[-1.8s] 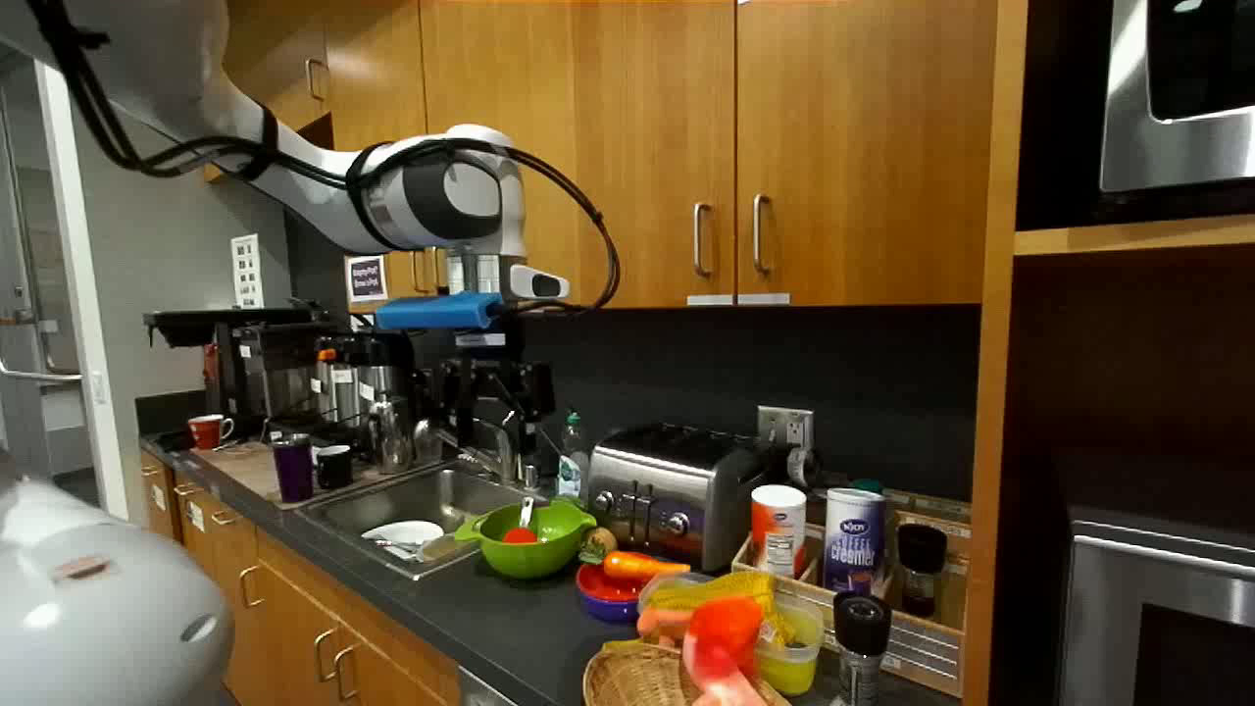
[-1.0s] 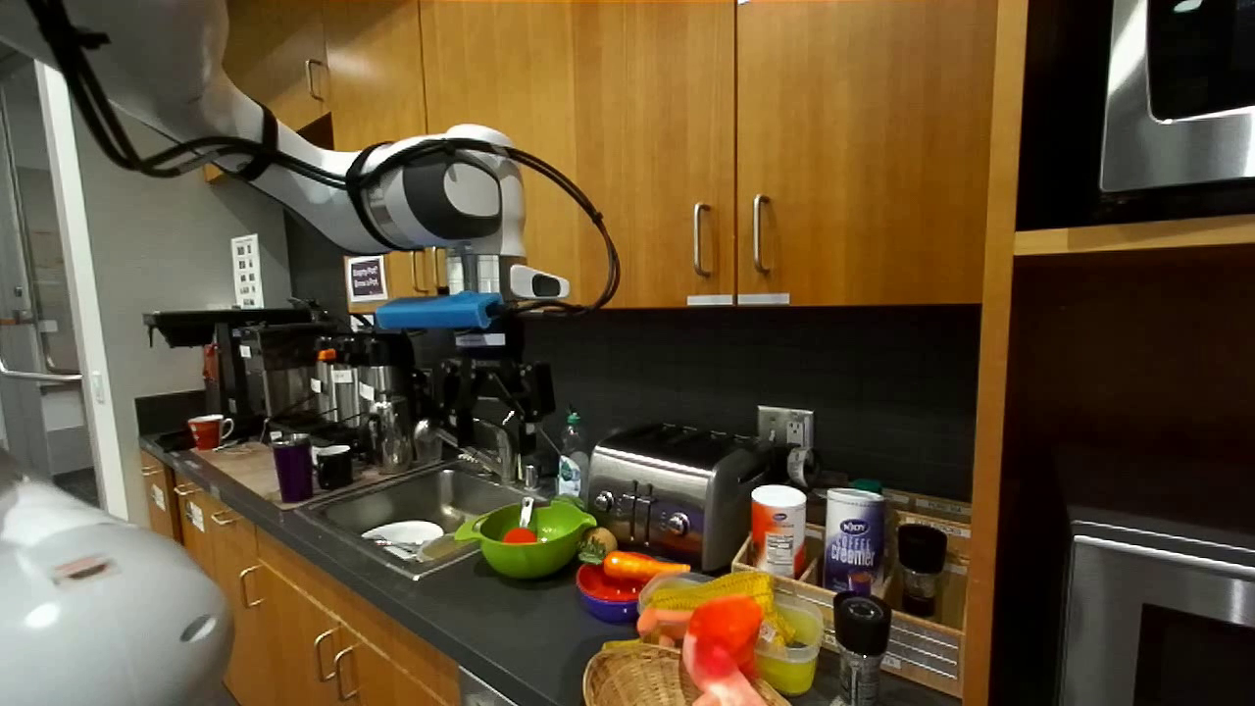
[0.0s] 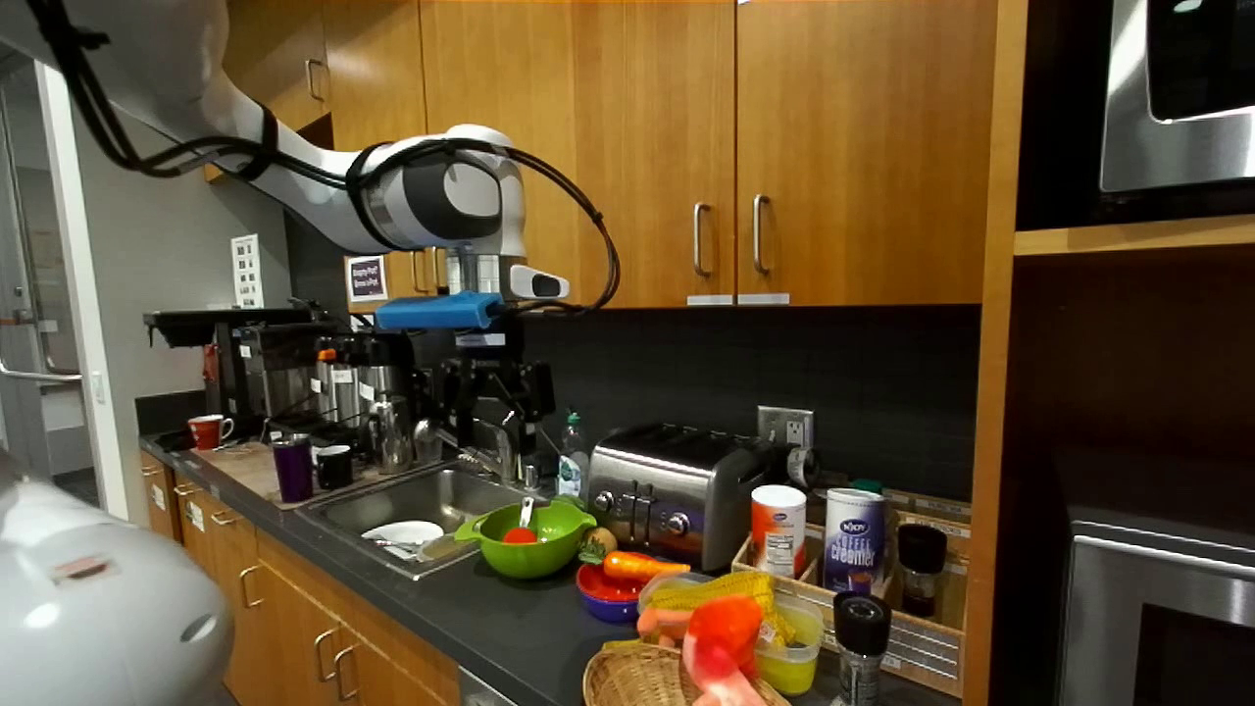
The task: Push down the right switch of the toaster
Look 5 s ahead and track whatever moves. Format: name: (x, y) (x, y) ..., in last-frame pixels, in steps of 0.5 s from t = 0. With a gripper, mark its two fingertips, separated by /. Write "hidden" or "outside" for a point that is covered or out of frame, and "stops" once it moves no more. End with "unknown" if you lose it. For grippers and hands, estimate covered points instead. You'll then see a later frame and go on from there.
gripper: (529, 454)/(471, 448) (541, 455)/(485, 448) (577, 443)/(520, 440) (626, 433)/(570, 432) (653, 440)/(595, 439) (659, 443)/(602, 440) (660, 443)/(603, 440) (674, 433)/(618, 435) (668, 406)/(615, 408) stops

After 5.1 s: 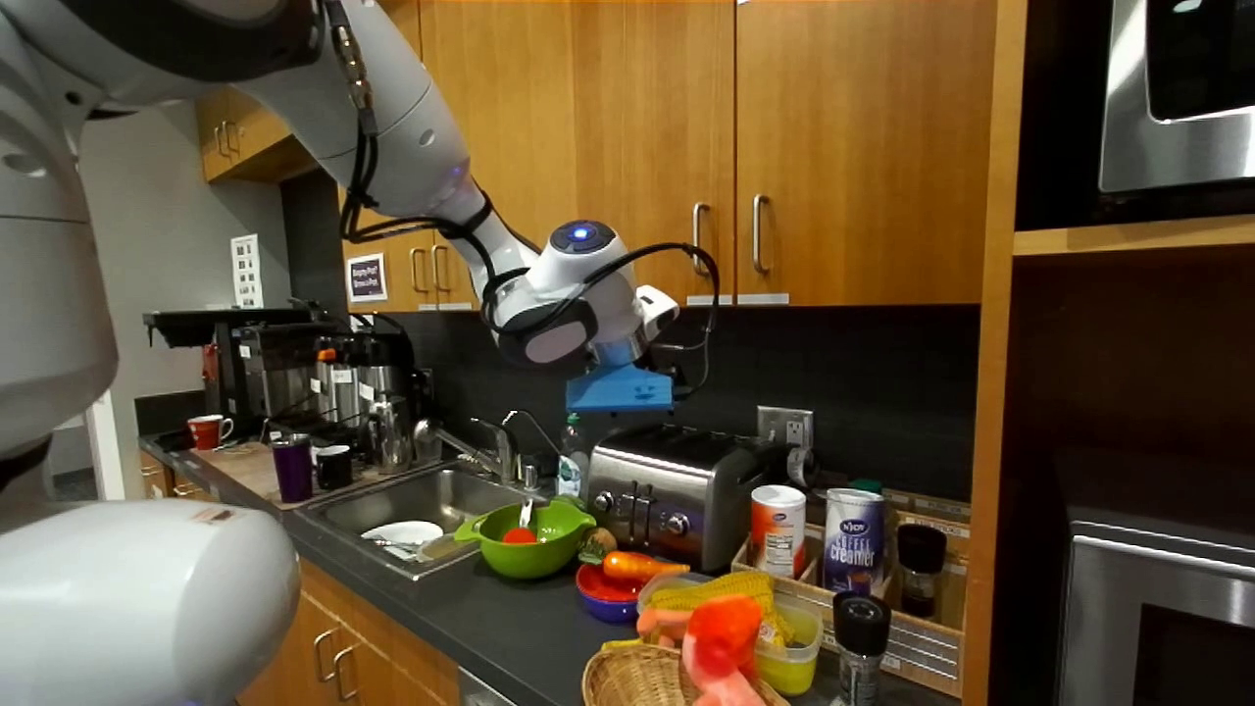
gripper: (670, 411)/(617, 414) (655, 423)/(626, 424) (631, 424)/(630, 424) (628, 424)/(627, 424) (630, 437)/(630, 437) (628, 453)/(628, 453) (633, 468)/(633, 468) (639, 479)/(639, 479) stops

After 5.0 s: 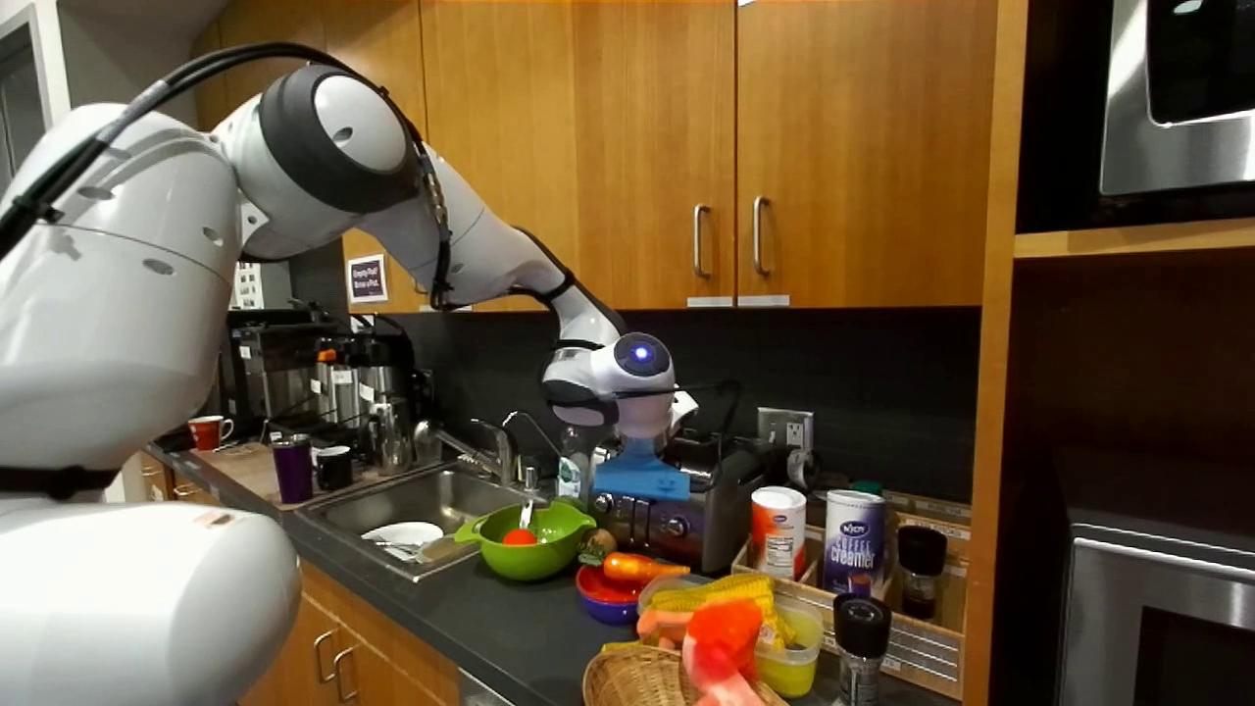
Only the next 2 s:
black toaster lever: (645, 500) (645, 513) (643, 528) (641, 540) (641, 541)
gripper: (642, 484)/(641, 484) (647, 492)/(647, 492) (645, 501)/(644, 501) (644, 513)/(644, 513) (644, 513)/(644, 513)

